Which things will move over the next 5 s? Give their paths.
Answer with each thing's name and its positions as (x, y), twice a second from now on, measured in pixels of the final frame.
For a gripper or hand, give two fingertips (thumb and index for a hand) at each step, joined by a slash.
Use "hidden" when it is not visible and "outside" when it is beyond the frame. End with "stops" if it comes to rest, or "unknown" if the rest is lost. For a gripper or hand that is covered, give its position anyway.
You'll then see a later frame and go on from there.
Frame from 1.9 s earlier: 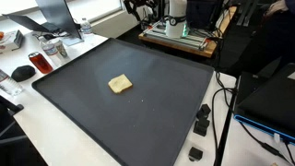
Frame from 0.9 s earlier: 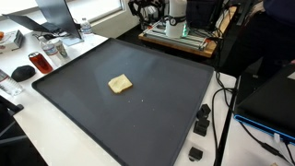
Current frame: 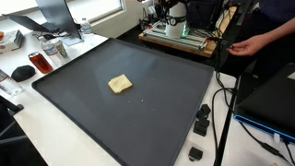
small black block: (225, 44) (210, 30) (196, 17) (191, 17) (191, 18) (191, 16) (188, 15) (172, 18) (158, 25) (147, 38) (136, 51)
hand on the right: (233, 45)/(227, 49) (216, 33)/(212, 37) (202, 18)/(198, 24) (198, 17)/(192, 22) (197, 17)/(192, 22) (198, 15)/(193, 21) (213, 32)/(213, 37) outside outside outside outside
gripper: (168, 23)/(185, 12) (178, 21)/(196, 8) (186, 19)/(202, 3) (188, 17)/(197, 8) (190, 16)/(196, 9) (191, 15)/(195, 11) (191, 14)/(194, 11) (177, 15)/(182, 12) (159, 20)/(165, 19) (158, 22)/(164, 21) (137, 47)/(143, 47)

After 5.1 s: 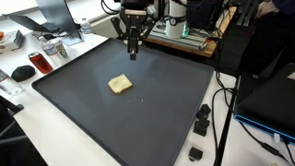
small black block: (133, 54) (120, 68) (117, 75) (113, 79) (118, 80) (124, 81) (123, 80) (113, 75) (110, 73) (106, 70) (102, 68)
hand on the left: outside outside (282, 2)/(267, 11) (283, 3)/(268, 12) (289, 5)/(276, 13) (290, 10)/(276, 20) (267, 16)/(251, 25) (247, 8)/(233, 15) (254, 6)/(240, 11) (261, 3)/(248, 7) (267, 1)/(254, 3)
gripper: (129, 53)/(135, 53) (116, 67)/(121, 68) (116, 74)/(120, 76) (110, 78)/(114, 80) (116, 78)/(120, 81) (122, 80)/(126, 82) (121, 79)/(125, 81) (109, 74)/(113, 76) (105, 71)/(110, 72) (104, 70)/(108, 71) (99, 68)/(102, 69)

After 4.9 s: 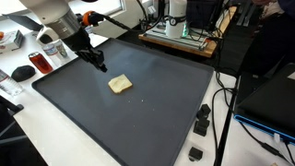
small black block: (103, 68) (98, 67) (96, 67) (100, 66) (106, 58) (114, 53) (119, 52) (122, 55) (125, 57) (129, 60) (131, 63)
gripper: (99, 68)/(103, 69) (95, 67)/(98, 67) (93, 69)/(95, 69) (97, 67)/(99, 67) (105, 59)/(107, 58) (114, 52)/(116, 52) (116, 51)/(118, 52) (118, 54)/(121, 54) (128, 58)/(131, 59) (132, 58)/(135, 60) (129, 62)/(133, 64)

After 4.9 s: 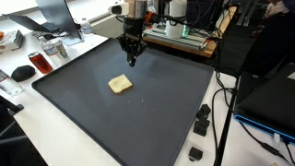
small black block: (132, 62) (129, 68) (125, 73) (124, 77) (122, 81) (121, 84) (120, 85) stops
hand on the left: outside outside (274, 2)/(259, 10) (271, 5)/(256, 13) (269, 7)/(254, 17) (267, 10)/(251, 20) (267, 16)/(252, 25) (268, 21)/(253, 30) stops
gripper: (129, 61)/(133, 63) (125, 69)/(129, 70) (123, 72)/(126, 74) (122, 76)/(126, 78) (121, 81)/(124, 82) (118, 83)/(122, 84) (118, 84)/(121, 85) (118, 86)/(121, 87) stops

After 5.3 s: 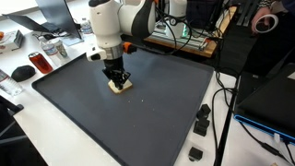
small black block: (120, 86) (120, 86) (120, 86) (119, 85) (118, 79) (119, 74) (123, 72) (128, 72) (128, 71) (122, 75) (116, 81)
hand on the left: (267, 24)/(254, 32) (265, 23)/(252, 31) (266, 11)/(252, 20) (267, 2)/(253, 11) outside outside outside outside outside (274, 26)/(254, 35) (250, 34)/(233, 41)
gripper: (118, 86)/(121, 88) (118, 86)/(121, 88) (118, 86)/(121, 87) (117, 85)/(121, 86) (115, 78)/(118, 79) (117, 72)/(120, 73) (120, 71)/(124, 72) (125, 70)/(129, 72) (129, 69)/(133, 71) (118, 73)/(122, 76) (112, 79)/(116, 82)

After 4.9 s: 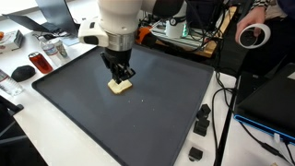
small black block: (118, 80) (110, 80) (103, 78) (99, 76) (96, 74) (92, 74) (87, 74) (90, 72) (97, 65) (107, 58) (113, 55)
hand on the left: (257, 34)/(238, 41) (236, 31)/(222, 36) (224, 24)/(213, 28) (235, 15)/(223, 21) (260, 7)/(246, 14) (274, 3)/(258, 10) outside outside outside outside outside
gripper: (115, 78)/(119, 81) (106, 79)/(110, 81) (100, 76)/(104, 79) (94, 74)/(97, 75) (92, 73)/(94, 74) (91, 73)/(93, 74) (85, 73)/(86, 74) (88, 73)/(90, 74) (95, 66)/(97, 66) (106, 58)/(107, 58) (114, 56)/(117, 57)

